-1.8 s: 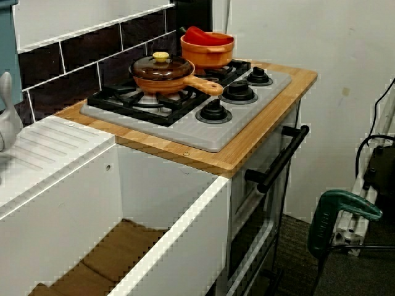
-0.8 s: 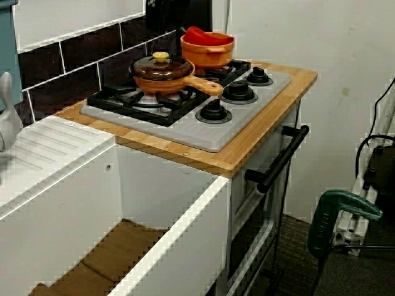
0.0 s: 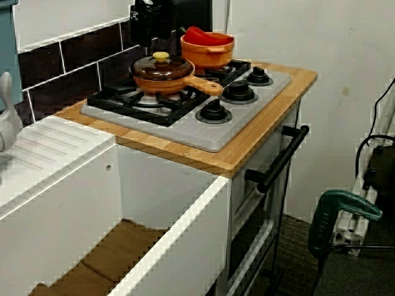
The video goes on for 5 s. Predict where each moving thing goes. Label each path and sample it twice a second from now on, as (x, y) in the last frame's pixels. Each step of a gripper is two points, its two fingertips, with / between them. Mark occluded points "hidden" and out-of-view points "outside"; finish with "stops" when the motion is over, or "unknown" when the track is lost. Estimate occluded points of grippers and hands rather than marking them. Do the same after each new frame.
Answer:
dark glass lid with yellow knob: (161, 67) (161, 67) (162, 67) (163, 66) (156, 73) (141, 133) (126, 193) (112, 253) (109, 265) stops
black robot gripper: (141, 46)/(164, 39) (150, 53)/(172, 47) (154, 58)/(175, 52) (157, 60)/(174, 55) (156, 60)/(165, 57) (154, 56)/(167, 52) (151, 52)/(169, 47) (149, 48)/(171, 41) (160, 53)/(182, 45) (173, 61)/(195, 52) (180, 71)/(202, 59)

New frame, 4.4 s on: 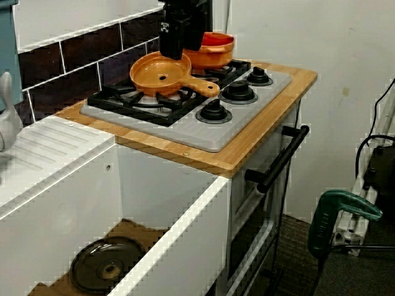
orange frying pan: (169, 75) (169, 75) (169, 75) (169, 75) (169, 75) (169, 75) (168, 74) (168, 73) (166, 72) (163, 71) (160, 70)
black robot gripper: (172, 59)/(193, 51) (179, 69)/(200, 57) (185, 78)/(208, 64) (188, 84)/(210, 68) (189, 88)/(210, 71) (189, 94)/(210, 76) (189, 99)/(208, 83) (191, 95)/(204, 84) (189, 93)/(202, 82) (187, 91)/(200, 81) (184, 90)/(197, 79)

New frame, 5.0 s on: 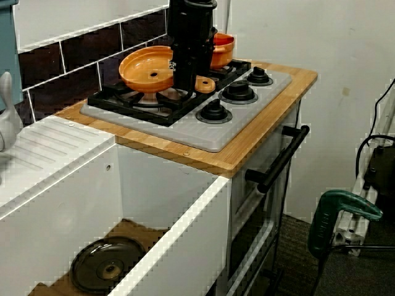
orange frying pan: (160, 70) (161, 71) (162, 71) (162, 73) (162, 76) (162, 77) stops
black robot gripper: (184, 90)/(197, 79) (184, 91)/(198, 80) (183, 91)/(199, 81) (183, 94)/(199, 84) (181, 94)/(198, 83) (178, 89)/(198, 78) (174, 84)/(197, 72) (186, 58)/(209, 48) (189, 45)/(212, 36) (189, 38)/(211, 30) (184, 44)/(205, 36)

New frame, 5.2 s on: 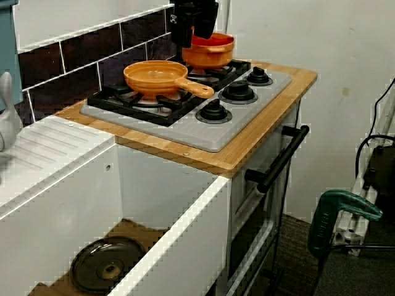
orange pot: (207, 51) (207, 51) (207, 51) (207, 51) (207, 51) (206, 51) (204, 48) (200, 40) (185, 31) (167, 22) (149, 13)
red pepper: (205, 38) (205, 38) (205, 38) (205, 38) (204, 38) (204, 39) (202, 35) (200, 26) hidden hidden hidden
black robot gripper: (182, 47)/(203, 39) (181, 45)/(201, 37) (179, 44)/(199, 36) (181, 45)/(200, 37) (183, 51)/(200, 42) (186, 58)/(198, 48) (186, 58)/(196, 48) (183, 50)/(193, 39) (168, 40)/(177, 30) (149, 31)/(159, 21) (130, 21)/(141, 11)

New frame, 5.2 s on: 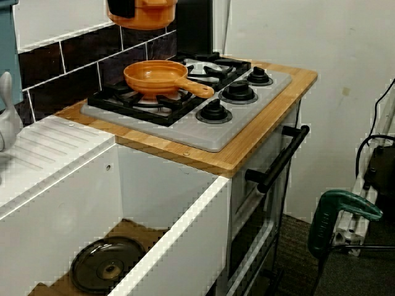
orange pot: (141, 10) (132, 18) (125, 25) (121, 30) (121, 34) (122, 37) (119, 35) (115, 32) (112, 29) (107, 26) (100, 23)
red pepper: hidden hidden (137, 11) (135, 18) (137, 23) (139, 29) (137, 28) (135, 25) (132, 23) (129, 20) (126, 19)
black robot gripper: (122, 17)/(134, 7) (113, 25)/(126, 15) (106, 31)/(120, 21) (104, 35)/(119, 24) (106, 38)/(121, 28) (108, 41)/(123, 32) (106, 39)/(121, 30) (102, 35)/(118, 26) (98, 32)/(114, 23) (93, 28)/(109, 20) (88, 24)/(103, 16)

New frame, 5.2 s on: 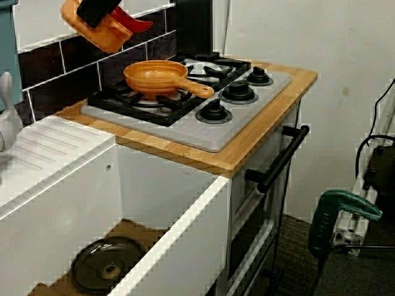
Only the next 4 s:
orange pot: (98, 22) (95, 15) (92, 8) (92, 6) (92, 6) (94, 5) (101, 0) (106, 0) (101, 0)
red pepper: (125, 18) (123, 13) (122, 8) (121, 7) (122, 9) (127, 20) (150, 65) stops
black robot gripper: (85, 23)/(101, 15) (84, 15)/(99, 9) (82, 8)/(97, 2) (82, 5)/(97, 0) (84, 5)/(98, 0) (86, 4)/(100, 0) (94, 0)/(107, 0) (99, 0)/(112, 0) (92, 0)/(106, 0)

